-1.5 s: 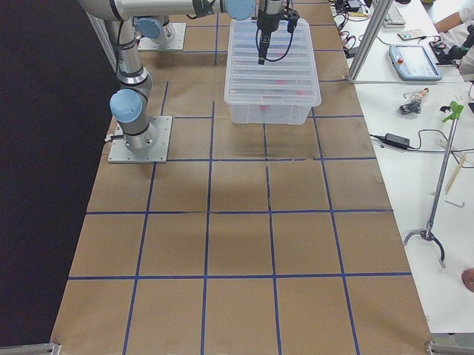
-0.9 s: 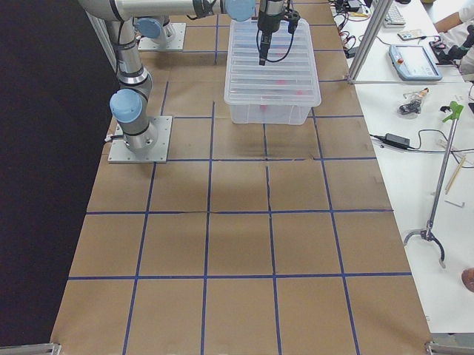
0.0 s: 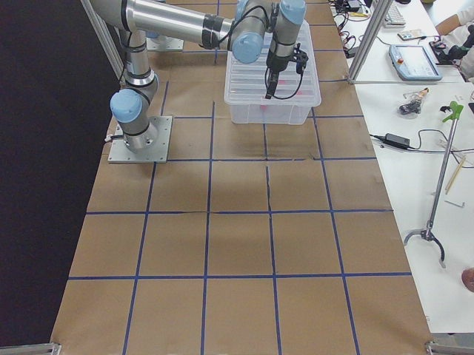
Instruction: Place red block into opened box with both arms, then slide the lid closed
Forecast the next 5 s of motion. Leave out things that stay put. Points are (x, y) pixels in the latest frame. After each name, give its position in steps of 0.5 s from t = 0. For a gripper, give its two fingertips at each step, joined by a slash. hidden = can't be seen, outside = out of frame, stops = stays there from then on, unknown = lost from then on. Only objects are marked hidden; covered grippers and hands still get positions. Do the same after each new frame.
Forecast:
clear plastic lid: (272, 60) (272, 60) (272, 60) (272, 61) (272, 66) (271, 73) (271, 78) (273, 83) (273, 89) (273, 93) (272, 96)
robot's left gripper: outside outside outside outside outside outside outside outside (280, 4)/(265, 7) (279, 18)/(264, 18) (276, 27)/(261, 26)
robot's right gripper: (270, 82)/(267, 98) (266, 99)/(264, 115) (264, 98)/(262, 114) (262, 103)/(260, 119) (263, 107)/(262, 123) (262, 115)/(262, 130) (260, 125)/(260, 140) (261, 131)/(264, 145) (259, 139)/(263, 154) (258, 143)/(261, 158) (256, 148)/(259, 164)

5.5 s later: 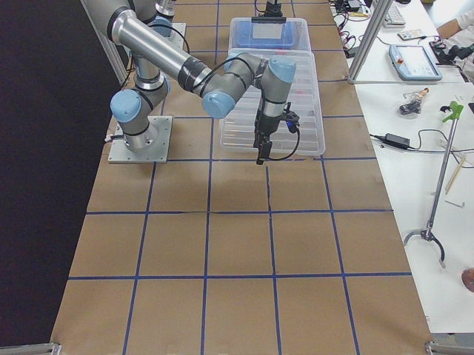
robot's left gripper: (273, 31)/(262, 31) (273, 28)/(267, 28) (272, 11)/(266, 11) (272, 4)/(266, 4) (273, 23)/(267, 23) (271, 44)/(265, 44) (269, 54)/(263, 54) (273, 53)/(262, 53) (278, 34)/(263, 37) (273, 11)/(264, 19) outside/(263, 5)
robot's right gripper: (256, 148)/(259, 164) (265, 135)/(267, 150) (270, 92)/(269, 108) (269, 52)/(264, 66) (266, 43)/(262, 57) (266, 43)/(262, 58) (266, 43)/(263, 58) (265, 42)/(262, 57) (266, 44)/(263, 59) (270, 71)/(267, 86) (269, 125)/(264, 144)

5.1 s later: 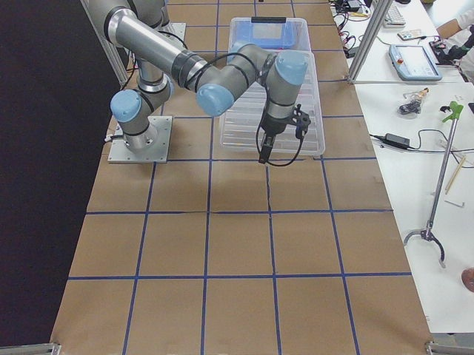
clear plastic lid: (272, 99) (272, 99) (272, 98) (273, 97) (273, 93) (273, 88) (273, 83) (273, 77) stops
robot's left gripper: outside/(261, 1) outside outside stops
robot's right gripper: (267, 141)/(262, 160) (257, 164)/(251, 183) (259, 158)/(252, 177) (263, 153)/(256, 173) (265, 149)/(258, 168) (266, 142)/(262, 161) (269, 133)/(265, 151) (271, 122)/(268, 140) (270, 118)/(268, 136) (272, 109)/(270, 127) (272, 103)/(270, 122)

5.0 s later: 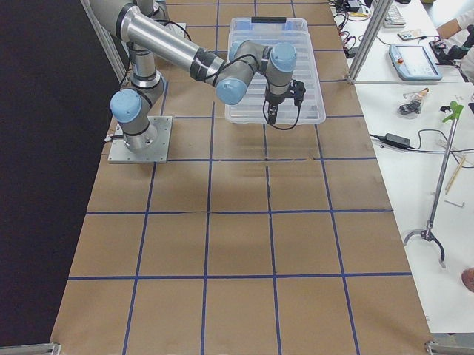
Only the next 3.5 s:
clear plastic lid: (273, 74) (272, 67) (272, 61) stops
robot's right gripper: (272, 103)/(270, 122) (271, 95)/(269, 114) (270, 86)/(268, 105) (270, 83)/(268, 101) (275, 87)/(275, 104) (272, 76)/(270, 91) (261, 56)/(257, 71) (257, 48)/(253, 63)

